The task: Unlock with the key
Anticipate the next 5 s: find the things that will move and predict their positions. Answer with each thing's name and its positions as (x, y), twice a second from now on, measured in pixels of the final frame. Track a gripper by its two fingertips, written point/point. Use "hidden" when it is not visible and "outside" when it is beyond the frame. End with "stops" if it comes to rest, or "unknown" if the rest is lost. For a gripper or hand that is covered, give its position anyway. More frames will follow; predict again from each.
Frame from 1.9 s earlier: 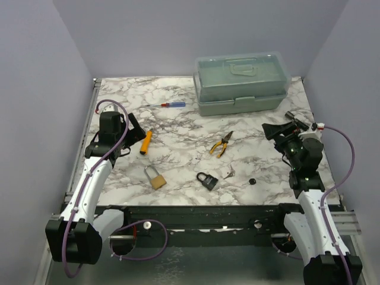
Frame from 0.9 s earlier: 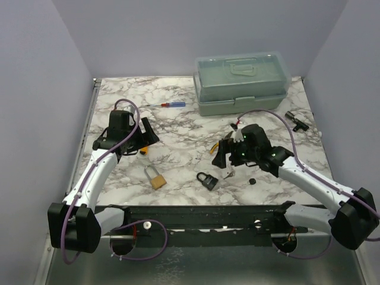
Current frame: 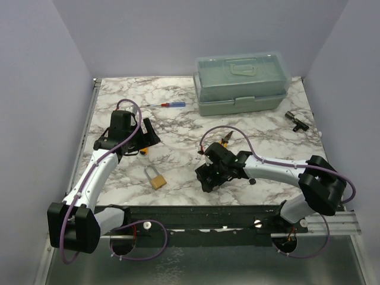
key with black head: (250, 182) (250, 182) (250, 182) (250, 182) (250, 182) (250, 182) (250, 182) (248, 175) (243, 160) (242, 154) (244, 153)
robot's left gripper: (143, 145)/(159, 140) (143, 145)/(159, 140) (143, 145)/(159, 140) (143, 145)/(159, 139) (143, 144)/(159, 139) (143, 144)/(159, 139) (143, 144)/(159, 139) (148, 144)/(163, 139) (177, 148)/(189, 145) (214, 154)/(224, 157) (231, 152)/(239, 154)
robot's right gripper: (203, 190)/(217, 180) (204, 189)/(217, 179) (215, 167)/(236, 171) (254, 163)/(265, 179) (251, 173)/(260, 185) (250, 177)/(256, 185) (252, 179)/(255, 183) (251, 174)/(254, 178) (246, 157)/(249, 161) (246, 151)/(248, 155) (247, 150)/(249, 154)

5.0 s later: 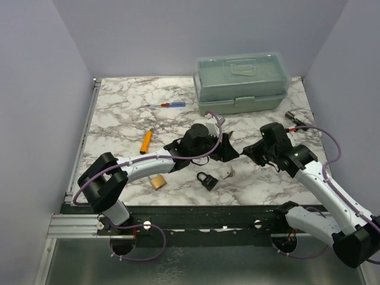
key with black head: (244, 153) (244, 153) (244, 151) (237, 145) (227, 145) (218, 156) (216, 164) (218, 166) (219, 165) stops
robot's left gripper: (231, 152)/(239, 154) (235, 152)/(240, 154) (241, 154)/(241, 154) (233, 147)/(233, 147) (218, 147)/(218, 147) (206, 158)/(206, 158) (209, 165)/(209, 165) (211, 165)/(211, 165) (212, 163)/(212, 163) stops
robot's right gripper: (247, 150)/(249, 154) (246, 150)/(249, 154) (247, 149)/(250, 153) (244, 137)/(255, 150) (232, 150)/(241, 143) (227, 175)/(224, 158) (224, 171)/(222, 162) (222, 167)/(221, 164) (221, 165)/(220, 163) stops

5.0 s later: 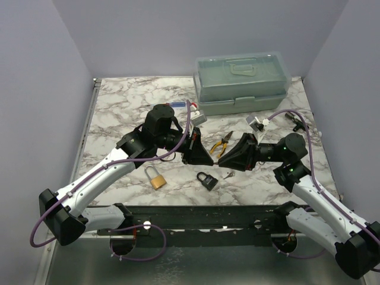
black padlock: (208, 181) (208, 181) (208, 181) (208, 181) (208, 181) (208, 181) (208, 181) (208, 181) (209, 181) (201, 174) (188, 162)
key with black head: (220, 163) (221, 162) (232, 156) (244, 150) (250, 152) (254, 153) (254, 153) (255, 154) (256, 154) (245, 156) (226, 160)
robot's left gripper: (213, 161)/(213, 161) (211, 154)/(215, 162) (191, 147)/(208, 150) (184, 171)/(203, 162) (195, 176)/(212, 163) (200, 181)/(213, 165) (200, 185)/(213, 170) (202, 185)/(215, 173) (204, 183)/(213, 177) (199, 180)/(208, 172) (184, 163)/(192, 155)
robot's right gripper: (219, 164)/(219, 162) (220, 162)/(220, 162) (230, 147)/(230, 147) (243, 148)/(243, 148) (251, 150)/(251, 150) (253, 152)/(253, 152) (254, 152)/(254, 152) (255, 154)/(255, 154) (255, 153)/(255, 153) (241, 155)/(241, 155) (224, 160)/(225, 160)

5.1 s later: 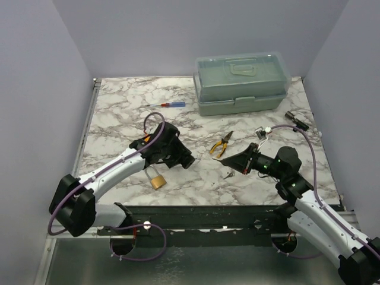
black padlock: (185, 159) (178, 154) (178, 153) (180, 152) (179, 155) (178, 155) (177, 156) (177, 156) (176, 156) (174, 154) (174, 153)
key with black head: (221, 161) (207, 164) (201, 162) (198, 160) (197, 160) (195, 161) (192, 162) (191, 161) (190, 161) (188, 159) (187, 158)
robot's left gripper: (181, 160)/(189, 152) (173, 154)/(178, 144) (179, 154)/(183, 144) (180, 153)/(185, 143) (180, 157)/(184, 147) (178, 157)/(182, 147) (177, 157)/(181, 147) (177, 158)/(181, 148) (176, 157)/(180, 147) (175, 156)/(178, 145) (174, 156)/(178, 145)
robot's right gripper: (223, 161)/(223, 161) (206, 165)/(206, 165) (200, 160)/(200, 160) (197, 158)/(197, 158) (196, 158)/(196, 158) (194, 161)/(194, 161) (192, 161)/(192, 161) (191, 161)/(191, 161) (190, 160)/(190, 160) (188, 158)/(188, 158) (187, 158)/(188, 158)

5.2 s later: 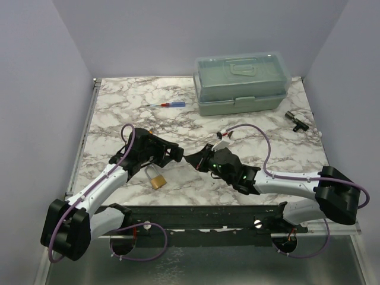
black padlock: (173, 153) (173, 153) (171, 153) (171, 152) (171, 150) (169, 146) (169, 147) stops
key with black head: (187, 158) (186, 157) (184, 157) (184, 157) (189, 158) (196, 158) (191, 153) (186, 156) stops
robot's left gripper: (174, 155)/(177, 145) (174, 155)/(177, 145) (173, 156)/(175, 145) (172, 156)/(174, 145) (174, 153)/(175, 142) (170, 149)/(172, 138) stops
robot's right gripper: (187, 157)/(187, 157) (186, 157)/(186, 157) (184, 157)/(185, 157) (182, 157)/(182, 157) (187, 158)/(187, 158) (196, 158)/(196, 158) (192, 154)/(192, 154) (185, 152)/(185, 152) (186, 155)/(186, 155) stops

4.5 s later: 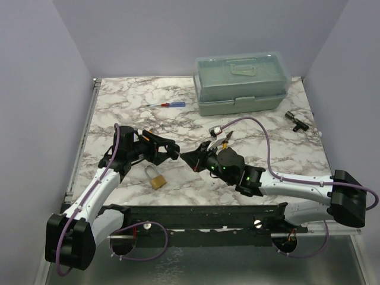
black padlock: (170, 150) (170, 150) (169, 149) (169, 150) (168, 150) (168, 150) (167, 149) (166, 147) (164, 145) stops
key with black head: (183, 156) (184, 156) (184, 157) (183, 156) (182, 156) (182, 156) (181, 155) (179, 153) (177, 151) stops
robot's left gripper: (172, 152)/(174, 141) (172, 150)/(173, 140) (172, 151)/(173, 140) (171, 151)/(173, 140) (171, 152)/(172, 141) (170, 151)/(172, 141) (170, 151)/(171, 140) (168, 149)/(169, 138) (167, 147)/(168, 137) stops
robot's right gripper: (182, 154)/(182, 154) (183, 155)/(183, 155) (184, 155)/(184, 155) (182, 154)/(183, 154) (182, 154)/(182, 154) (182, 154)/(182, 154) (181, 153)/(181, 153) (179, 151)/(179, 151) (178, 149)/(178, 149) (176, 146)/(176, 146) (175, 146)/(175, 146)

